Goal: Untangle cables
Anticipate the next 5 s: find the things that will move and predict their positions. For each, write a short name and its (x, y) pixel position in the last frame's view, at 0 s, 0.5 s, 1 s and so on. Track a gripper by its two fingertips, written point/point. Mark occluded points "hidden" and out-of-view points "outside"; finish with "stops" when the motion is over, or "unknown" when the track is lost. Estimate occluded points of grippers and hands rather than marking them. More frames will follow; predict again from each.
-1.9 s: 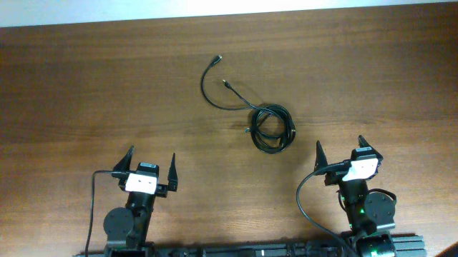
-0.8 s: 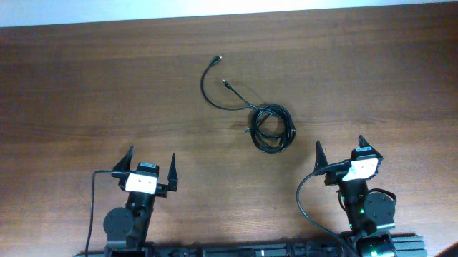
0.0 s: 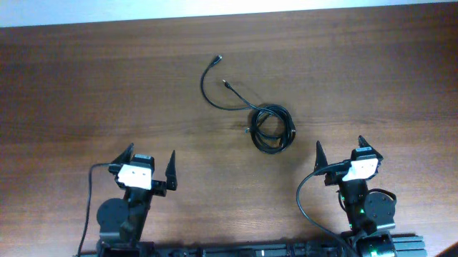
black cable: (259, 116) (259, 116) (259, 116) (259, 116) (259, 116) (261, 120) (264, 127) (265, 132) (265, 134) (272, 133) (276, 132)
black cable: (271, 128) (271, 128) (271, 128) (271, 128) (271, 128) (273, 134) (273, 142) (270, 148) (268, 150) (272, 147) (276, 147)
black cable: (267, 124) (267, 124) (267, 124) (267, 124) (267, 124) (269, 128) (270, 134) (270, 139) (271, 142) (278, 143) (280, 144)
robot's left gripper: (134, 145)/(173, 153) (136, 125)/(173, 131) (145, 114)/(180, 122) (201, 97)/(230, 109) (248, 112)/(269, 125) (250, 115)/(267, 121) (262, 120)/(263, 120) (265, 127)/(265, 127) (266, 130)/(267, 130) (252, 138)/(253, 138) (240, 119)/(258, 124)
robot's right gripper: (319, 142)/(357, 137) (319, 142)/(357, 137) (319, 142)/(357, 137) (319, 142)/(357, 137) (312, 145)/(347, 137) (308, 137)/(341, 137) (295, 124)/(325, 125) (287, 131)/(301, 132) (286, 141)/(298, 144) (302, 152)/(302, 152) (307, 152)/(307, 152)

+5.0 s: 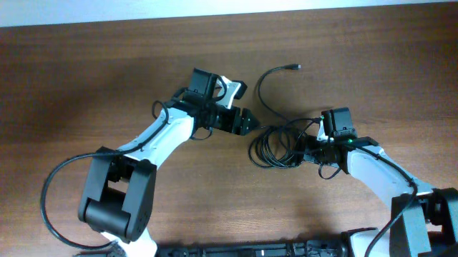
black cable: (276, 132) (276, 132) (277, 132) (266, 120) (253, 105) (252, 104) (254, 106) (255, 109) (226, 96) (227, 102) (236, 114)
black cable: (276, 147) (277, 147) (278, 147) (263, 133) (244, 116) (242, 111) (245, 109) (248, 106) (211, 98) (212, 107) (221, 119)
black cable: (280, 144) (280, 144) (281, 144) (266, 132) (248, 118) (248, 116) (253, 116) (258, 117) (221, 107) (222, 117) (233, 133)
robot's left gripper: (240, 119)/(258, 124) (259, 127)/(274, 134) (273, 138)/(273, 138) (240, 124)/(240, 124) (223, 111)/(223, 111) (227, 125)/(227, 125) (226, 106)/(226, 106) (238, 95)/(238, 95) (185, 81)/(185, 81) (219, 117)/(241, 130) (156, 102)/(187, 98)
robot's right gripper: (307, 152)/(307, 152) (307, 152)/(308, 152) (308, 152)/(308, 152) (298, 146)/(298, 147) (289, 150)/(305, 154) (289, 113)/(306, 114) (285, 101)/(303, 103) (269, 110)/(271, 111) (275, 128)/(276, 128) (307, 138)/(318, 141) (238, 134)/(251, 130)

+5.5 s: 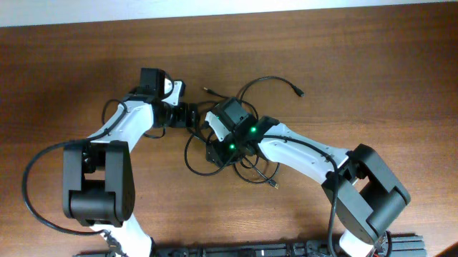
black cable: (244, 125) (258, 120) (272, 116) (275, 113) (270, 117) (268, 119) (268, 119) (267, 120) (257, 129) (242, 142) (250, 156)
black cable: (230, 132) (241, 126) (252, 120) (249, 119) (214, 118) (210, 119) (229, 121) (230, 120) (222, 114) (209, 104) (222, 103)
black cable: (243, 148) (258, 138) (272, 128) (273, 121) (258, 122) (250, 123) (250, 123) (250, 126) (243, 129) (231, 133) (248, 140)
robot's left gripper: (173, 118)/(199, 118) (184, 121)/(193, 121) (196, 114)/(215, 116) (228, 127)/(228, 127) (109, 107)/(109, 107) (164, 96)/(188, 96) (224, 98)/(246, 111) (235, 118)/(238, 120) (140, 109)/(140, 109) (138, 98)/(138, 98) (186, 88)/(201, 93)
robot's right gripper: (207, 158)/(219, 150) (246, 136)/(246, 136) (328, 116)/(328, 117) (329, 117)/(329, 117) (349, 120)/(349, 120) (344, 119)/(344, 120) (344, 120)/(344, 120) (344, 120)/(344, 120) (344, 125)/(344, 125) (370, 120)/(371, 120) (279, 109)/(293, 106)

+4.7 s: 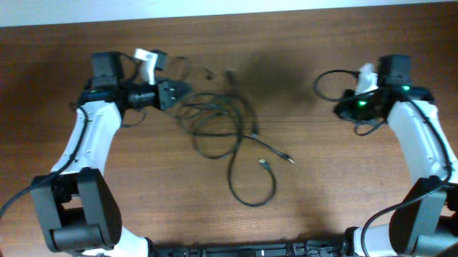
black cable: (238, 146) (250, 156) (250, 156) (250, 156) (266, 125) (296, 67) (324, 120) (316, 125) (315, 125) (315, 120) (325, 94)
black cable: (205, 101) (220, 102) (216, 99) (221, 100) (226, 103) (226, 107) (229, 106) (230, 106) (230, 106) (230, 106) (233, 101)
black cable: (228, 134) (248, 140) (248, 140) (248, 140) (247, 143) (245, 149) (246, 149) stops
robot's left gripper: (188, 87)/(191, 88) (168, 98)/(188, 99) (150, 112)/(172, 111) (175, 117)/(198, 118) (183, 112)/(207, 115) stops
robot's right gripper: (332, 109)/(338, 111) (259, 109)/(274, 103) (222, 99)/(239, 103) (222, 108)/(222, 108) (215, 102)/(215, 102) outside (419, 66)/(419, 66) (337, 90)/(357, 93) (299, 119)/(318, 117) (307, 120)/(307, 120) (335, 48)/(335, 48)

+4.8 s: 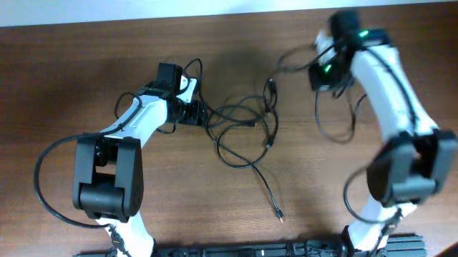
black cable: (316, 96) (343, 89) (409, 98) (394, 95) (391, 91) stops
black cable: (230, 106) (237, 91) (235, 91) (235, 91) (235, 91) (235, 91) (235, 92) (228, 91) (210, 82) stops
black cable: (245, 148) (255, 145) (255, 145) (255, 145) (255, 145) (255, 145) (255, 145) (253, 144) (245, 141) (236, 150) (233, 151)
robot's left gripper: (183, 114)/(207, 116) (183, 114)/(207, 116) (183, 114)/(207, 117) (183, 115)/(207, 117) (183, 116)/(207, 118) (186, 114)/(209, 116) (188, 96)/(209, 99) (182, 96)/(182, 96) (178, 78)/(178, 78) stops
robot's right gripper: (315, 86)/(316, 86) (363, 42)/(363, 42) outside (435, 55)/outside (353, 79)/(376, 87) (256, 124)/(275, 119) (248, 130)/(267, 124) (248, 126)/(265, 121) (236, 135)/(252, 129) (221, 148)/(239, 137) (205, 143)/(221, 132)

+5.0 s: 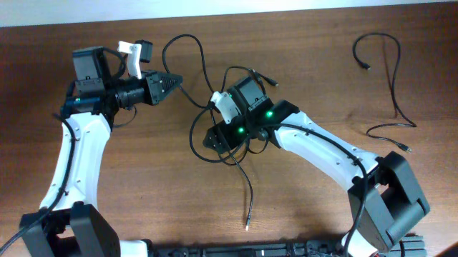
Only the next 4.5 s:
black cable: (210, 81) (188, 83) (170, 94) (175, 97) (194, 92) (196, 92) (199, 92) stops
black cable: (233, 151) (274, 129) (295, 120) (292, 120) (282, 121) (285, 123) (289, 124) (291, 129) (281, 117) (296, 135)
robot's left gripper: (181, 79)/(181, 79) (160, 84)/(160, 84) (86, 100)/(86, 100) (74, 117)/(74, 117) (149, 100)/(149, 100) (159, 100)/(159, 100) stops
robot's right gripper: (205, 143)/(221, 132) (248, 133)/(248, 132) (315, 104)/(316, 104) (326, 99)/(326, 99) (290, 111)/(304, 109) (301, 110)/(315, 111) (278, 128)/(292, 118) (284, 131)/(284, 131) (262, 58)/(262, 57) (304, 103)/(306, 102)

